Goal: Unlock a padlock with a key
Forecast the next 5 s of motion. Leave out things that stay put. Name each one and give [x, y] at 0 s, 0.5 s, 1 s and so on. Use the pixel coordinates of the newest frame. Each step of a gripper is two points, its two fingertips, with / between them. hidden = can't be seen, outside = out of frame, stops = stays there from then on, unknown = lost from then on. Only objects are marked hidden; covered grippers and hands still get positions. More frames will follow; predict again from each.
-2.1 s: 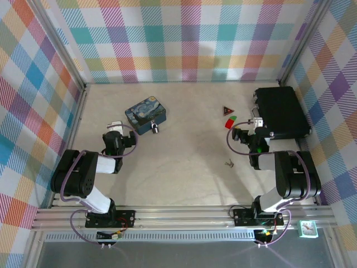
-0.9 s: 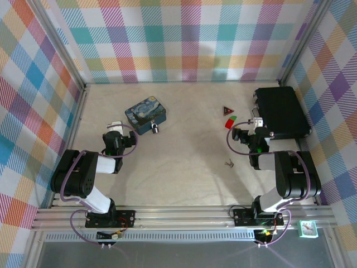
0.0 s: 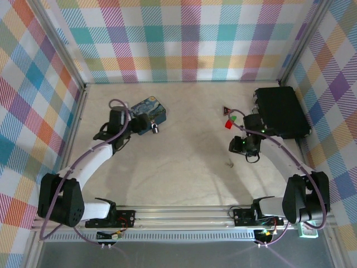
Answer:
small metal keys on a ring: [229, 163] [229, 163] [222, 156] [214, 148] [206, 141] [204, 139] [202, 137] [202, 133] [202, 129] [201, 124] [201, 123]
robot's left gripper: [128, 122]/[145, 118] [157, 123]/[173, 120] [161, 124]/[177, 121] [165, 124]/[180, 120] [179, 127]/[189, 123] [193, 129]/[199, 127] [202, 130]/[205, 130] [203, 130]/[203, 130] [200, 119]/[201, 119] [201, 115]/[201, 115] [200, 115]/[200, 115]
robot's right gripper: [234, 148]/[242, 149] [232, 163]/[239, 165] [233, 161]/[235, 162] [230, 154]/[230, 154] [207, 141]/[208, 141] [204, 140]/[204, 140] [202, 137]/[202, 137] [201, 136]/[203, 134] [205, 123]/[212, 121] [203, 120]/[206, 120] [203, 119]/[204, 119]

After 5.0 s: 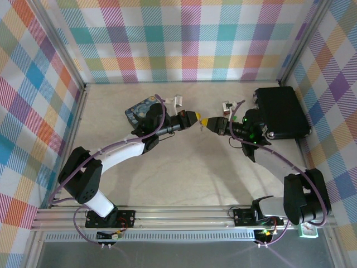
blue Starry Night tin box: [146, 115] [146, 115] [146, 115] [146, 115] [146, 115] [146, 115] [146, 115] [148, 117] [151, 120] [155, 125] [156, 126]
small metal keys on a ring: [201, 123] [201, 124] [200, 125] [198, 125] [198, 125] [199, 128] [200, 131] [199, 136] [198, 143] [191, 151] [182, 152]
robot's left gripper: [200, 115]/[200, 115] [200, 114]/[200, 114] [199, 115]/[199, 115] [194, 116]/[199, 115] [158, 120]/[171, 116] [149, 133]/[160, 131] [151, 130]/[159, 129] [152, 128]/[157, 127] [158, 132]/[163, 131] [165, 139]/[169, 137] [166, 137]/[170, 134]
robot's right gripper: [203, 119]/[204, 119] [201, 119]/[202, 119] [200, 120]/[200, 120] [200, 120]/[200, 120] [200, 122]/[200, 122] [201, 126]/[201, 126] [202, 128]/[202, 128] [203, 129]/[203, 129] [201, 138]/[201, 138] [191, 148]/[192, 148] [181, 147]/[181, 147]

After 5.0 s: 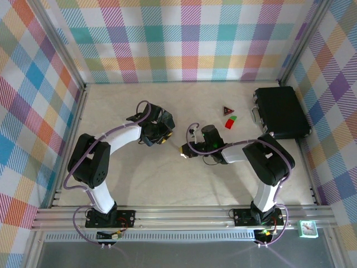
small metal keys on a ring: [182, 152] [175, 146] [173, 144] [174, 143] [176, 143] [176, 144] [177, 144] [177, 144] [175, 143] [180, 148] [184, 153]
robot's left gripper: [166, 137]/[170, 134] [167, 138]/[170, 134] [168, 137]/[171, 133] [169, 136]/[173, 132] [169, 137]/[173, 134] [169, 136]/[173, 132] [171, 137]/[174, 133] [170, 136]/[173, 132] [169, 137]/[173, 133] [171, 139]/[174, 135] [165, 145]/[170, 143]
robot's right gripper: [181, 147]/[181, 147] [176, 142]/[176, 141] [175, 140]/[175, 140] [175, 140]/[175, 140] [177, 140]/[177, 139] [177, 142]/[177, 141] [179, 142]/[179, 142] [178, 142]/[178, 142] [177, 140]/[177, 140] [175, 139]/[175, 139] [185, 149]/[185, 149]

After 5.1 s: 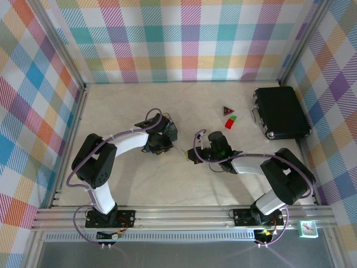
blue Starry Night tin box: [158, 132] [158, 131] [158, 130] [158, 128] [160, 123] [160, 127] [163, 127] [168, 123] stops
small metal keys on a ring: [185, 154] [186, 154] [187, 155] [188, 152] [189, 153] [190, 151] [187, 150] [182, 147] [181, 145] stops
robot's left gripper: [165, 149]/[170, 147] [157, 151]/[169, 149] [160, 147]/[168, 146] [163, 143]/[169, 143] [169, 139]/[172, 138] [171, 139]/[173, 138] [173, 134]/[174, 133] [176, 130]/[177, 129] stops
robot's right gripper: [187, 151]/[188, 151] [190, 153]/[191, 153] [189, 151]/[190, 151] [190, 150]/[190, 149] [190, 150]/[191, 150] [193, 149]/[193, 149] [188, 145]/[189, 145] [184, 142]/[184, 142] stops

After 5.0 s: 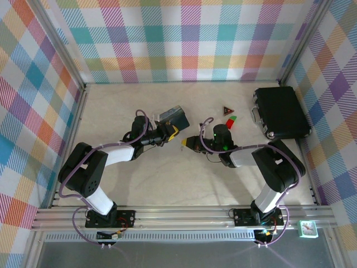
blue Starry Night tin box: [170, 123] [170, 123] [170, 123] [169, 122] [169, 121] [170, 121] [169, 120] [168, 119] [167, 119] [166, 117] [165, 109]
silver padlock: [172, 132] [172, 132] [172, 132] [171, 131] [170, 130] [171, 130] [171, 130] [171, 129] [171, 128] [171, 126] [169, 119]
small metal keys on a ring: [182, 143] [182, 143] [181, 142] [180, 140] [179, 138] [180, 137] [180, 136] [178, 134] [177, 133] [177, 130] [176, 125]
robot's left gripper: [176, 131]/[177, 130] [176, 131]/[177, 130] [176, 131]/[177, 130] [176, 130]/[177, 129] [176, 127]/[177, 126] [177, 130]/[178, 129] [177, 128]/[178, 127] [177, 128]/[177, 126] [177, 128]/[178, 127] [177, 126]/[178, 125] [175, 119]/[175, 119]
robot's right gripper: [184, 140]/[184, 140] [183, 140]/[183, 140] [182, 138]/[182, 138] [181, 137]/[181, 137] [180, 133]/[180, 133] [183, 133]/[183, 133] [182, 131]/[182, 131] [182, 130]/[182, 130] [180, 128]/[180, 129] [180, 127]/[180, 127] [178, 120]/[178, 120]

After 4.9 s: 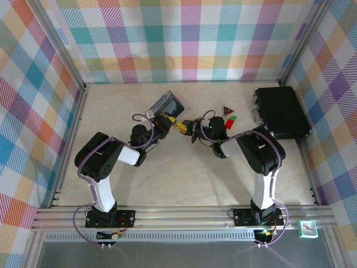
blue Starry Night tin box: [165, 108] [166, 112] [168, 119] [171, 126] [174, 130] [173, 130] [173, 131] [173, 130] [173, 129] stops
silver padlock: [168, 119] [170, 122] [174, 133] [177, 143] [178, 150] hidden hidden hidden hidden [177, 146] [177, 145]
small metal keys on a ring: [176, 125] [177, 126] [179, 139] [181, 150] [181, 156] hidden hidden hidden hidden [182, 154] [181, 153]
robot's left gripper: [175, 120]/[176, 119] [176, 123]/[177, 122] [180, 132]/[181, 131] [182, 145]/[184, 144] [178, 148]/[185, 147] [159, 147]/[171, 142] [140, 141]/[151, 133] [142, 141]/[152, 133] [142, 141]/[152, 133] [148, 126]/[159, 121] [156, 125]/[166, 121]
robot's right gripper: [178, 121]/[178, 121] [178, 122]/[177, 125] [186, 128]/[188, 135] [198, 132]/[205, 134] [202, 143]/[210, 143] [187, 150]/[196, 147] [177, 152]/[184, 147] [180, 154]/[184, 150] [180, 150]/[181, 149] [181, 146]/[182, 145] [178, 146]/[179, 146]

